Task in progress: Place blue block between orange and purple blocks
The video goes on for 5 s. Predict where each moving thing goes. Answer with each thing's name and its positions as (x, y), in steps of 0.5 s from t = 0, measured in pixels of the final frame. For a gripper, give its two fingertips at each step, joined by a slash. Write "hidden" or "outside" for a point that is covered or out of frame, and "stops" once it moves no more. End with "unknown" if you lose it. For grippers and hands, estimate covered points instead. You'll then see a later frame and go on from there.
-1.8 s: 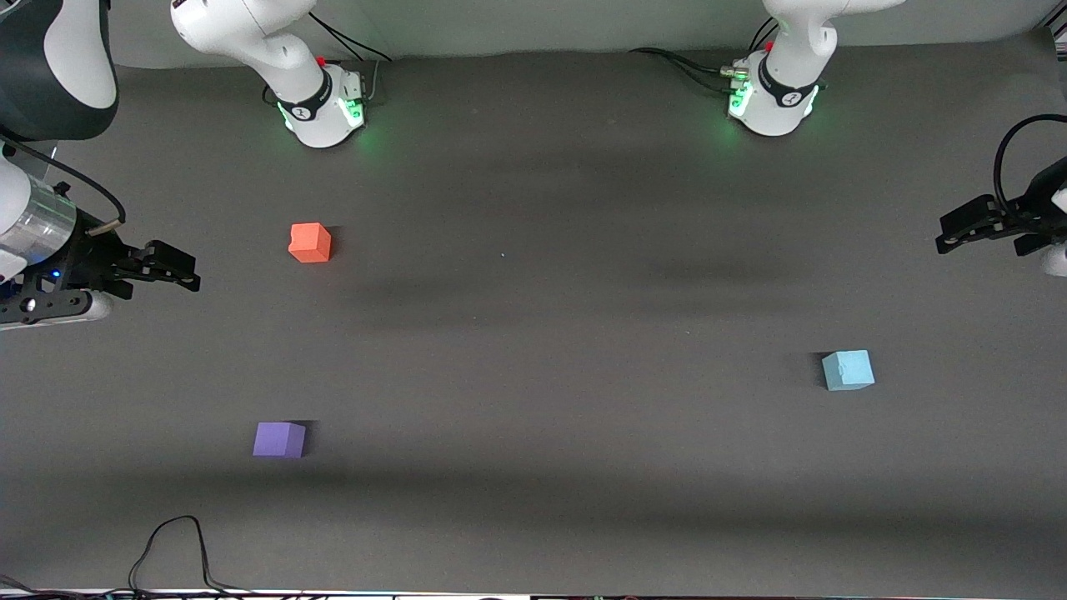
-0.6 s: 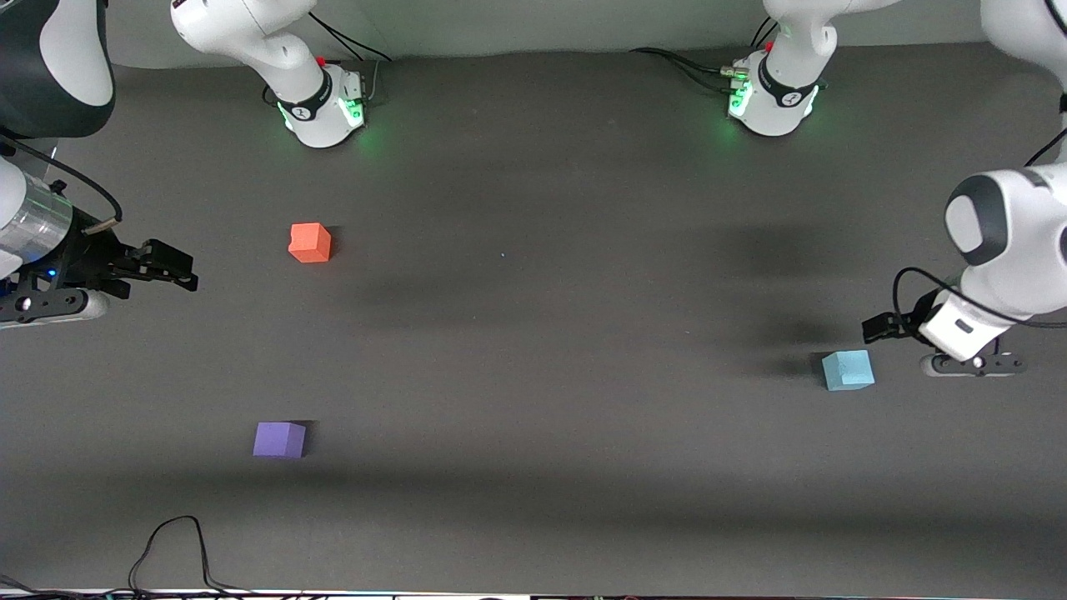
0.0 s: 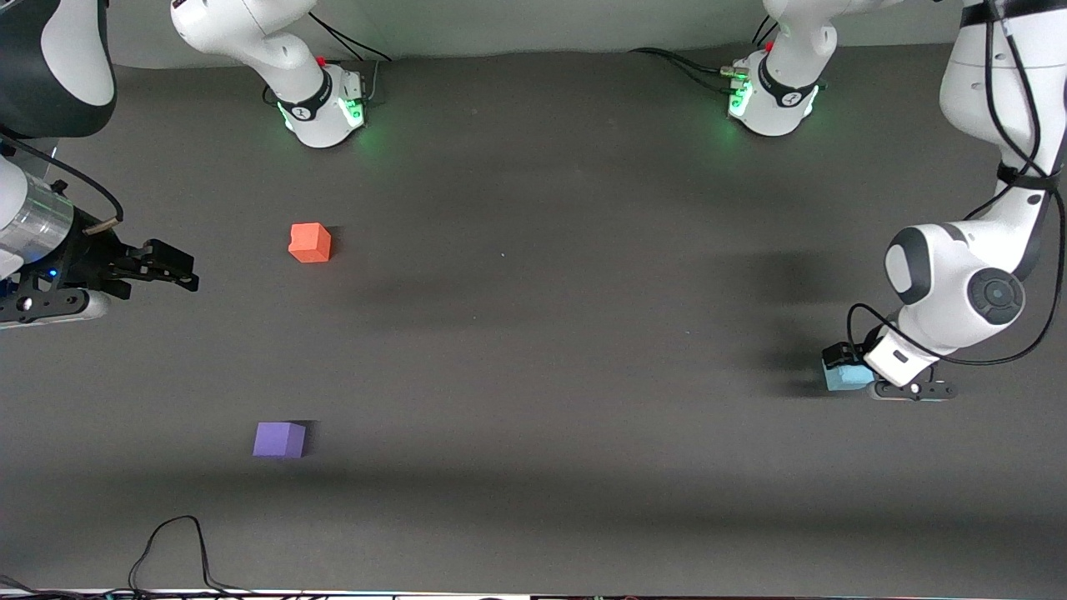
light blue block: (847, 370) (845, 370) (859, 367) (766, 341) (632, 314) (517, 293) (502, 302) stops
robot's left gripper: (830, 365)/(877, 365) (829, 365)/(860, 366) (846, 364)/(873, 364) (758, 334)/(789, 332) (566, 298)/(595, 295) (496, 292)/(520, 292) (485, 296)/(519, 297) (500, 302)/(550, 298) (729, 345)/(786, 340) (878, 286)/(942, 285) (912, 244)/(983, 244)
robot's right gripper: (132, 293)/(194, 285) (133, 293)/(195, 285) (135, 293)/(197, 285) (145, 294)/(207, 285) (149, 299)/(211, 290) (159, 313)/(221, 303) (149, 313)/(211, 304) (145, 310)/(208, 302) (216, 305)/(269, 299) (394, 275)/(452, 275) (448, 287)/(503, 289)

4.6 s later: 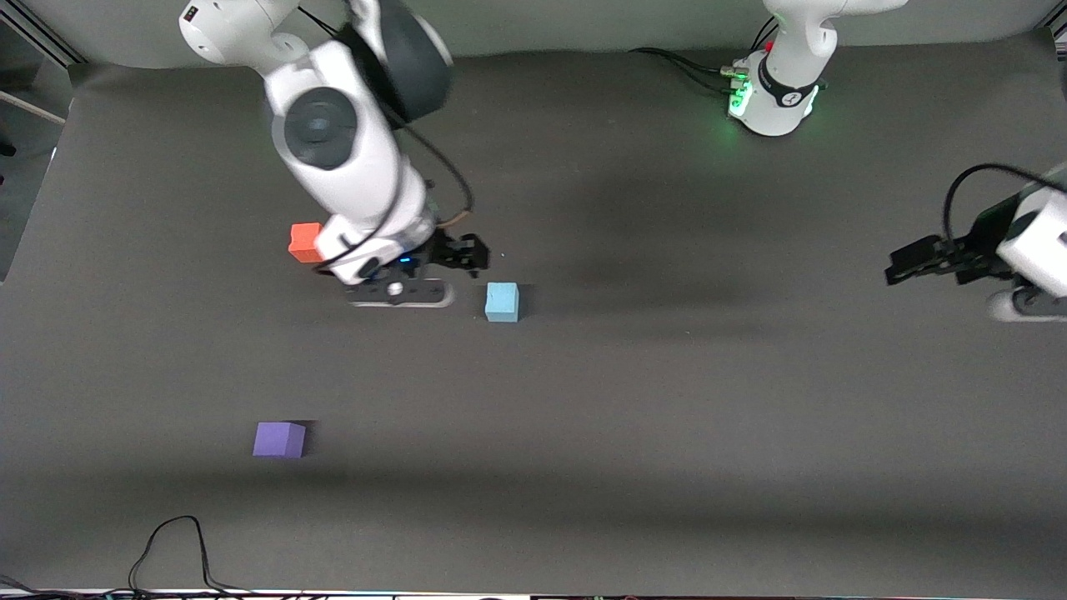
light blue block: (502, 302) (502, 302) (502, 302) (500, 301) (466, 295) (432, 289) (388, 283) (234, 280) (198, 308) (244, 335) (271, 349)
robot's left gripper: (891, 278)/(956, 277) (911, 242)/(982, 242) (907, 242)/(977, 242) (906, 245)/(977, 246) (916, 246)/(990, 246) (918, 247)/(993, 246) (914, 246)/(988, 246) stops
robot's right gripper: (414, 271)/(471, 272) (452, 296)/(504, 297) (470, 308)/(515, 309) (480, 295)/(522, 295) (482, 299)/(512, 300) (470, 305)/(496, 305) (369, 277)/(399, 274) (204, 278)/(234, 275) (178, 299)/(205, 298) (237, 332)/(261, 332) (256, 348)/(279, 348)

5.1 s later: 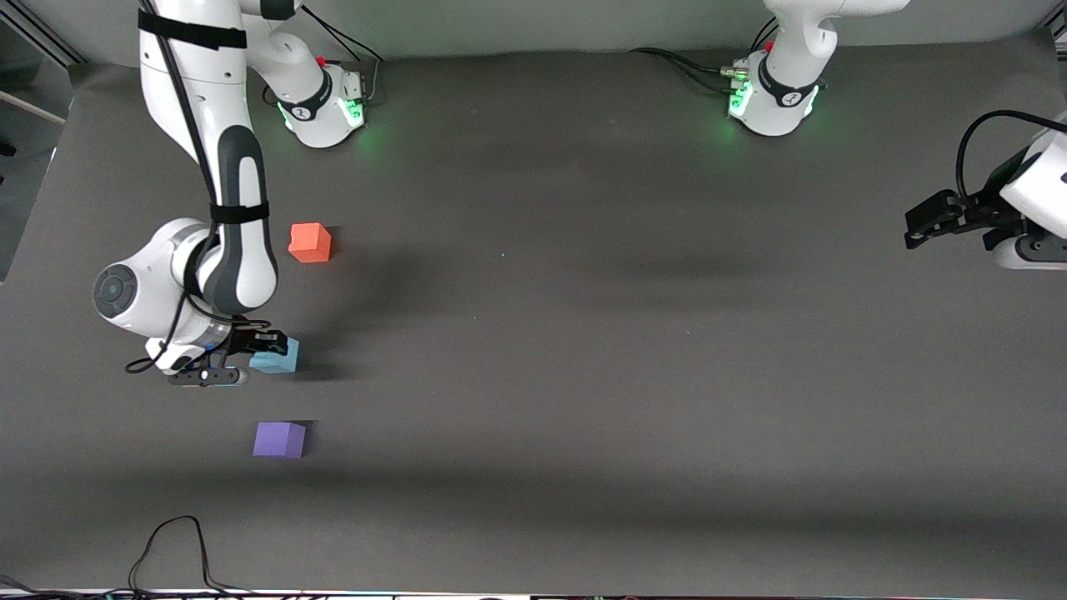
robot's left gripper: (911, 242)/(984, 244) (915, 243)/(988, 243) (920, 242)/(992, 242) (930, 242)/(1002, 241) (932, 237)/(1004, 236) (922, 234)/(995, 234) (920, 232)/(993, 232) stops
robot's right gripper: (260, 350)/(283, 350) (275, 345)/(297, 345) (277, 342)/(301, 342) (275, 332)/(313, 331) (246, 336)/(288, 332) (194, 344)/(244, 333) (154, 316)/(210, 303) (146, 290)/(206, 281) (180, 283)/(245, 274) (170, 265)/(229, 259) (144, 263)/(201, 260)

